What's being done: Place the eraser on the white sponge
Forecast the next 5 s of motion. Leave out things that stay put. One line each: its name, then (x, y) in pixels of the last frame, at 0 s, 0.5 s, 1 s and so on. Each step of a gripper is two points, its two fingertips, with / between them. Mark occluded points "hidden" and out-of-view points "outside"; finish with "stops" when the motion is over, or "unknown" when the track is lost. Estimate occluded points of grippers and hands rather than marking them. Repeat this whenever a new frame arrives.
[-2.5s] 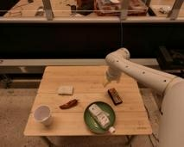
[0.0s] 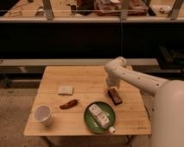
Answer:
dark rectangular eraser: (115, 96) (115, 96) (115, 96) (115, 96) (115, 96) (115, 96) (110, 95) (104, 93) (99, 92) (93, 90) (88, 89)
robot's right gripper: (117, 87)/(104, 91) (123, 88)/(111, 91) (123, 90)/(111, 93) (121, 90)/(109, 93) (120, 92)/(108, 96) (119, 93)/(108, 97) (115, 95)/(111, 96) (114, 95)/(113, 96) (113, 95)/(113, 95) (104, 88)/(103, 88) (93, 81)/(92, 81)

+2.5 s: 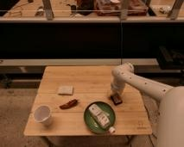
dark rectangular eraser: (115, 96) (110, 95) (104, 93) (99, 92) (93, 90) (88, 89) (82, 87) (77, 86) (71, 84) (75, 84) (83, 85)
robot's right gripper: (119, 93)/(108, 97) (115, 95)/(111, 96) (114, 95)/(113, 96) (113, 95)/(113, 95) (104, 88)/(103, 88) (93, 81)/(92, 81) (84, 81)/(83, 82) (73, 83)/(72, 84) (68, 84)/(68, 85) (71, 85)/(70, 86) (80, 85)/(79, 86)

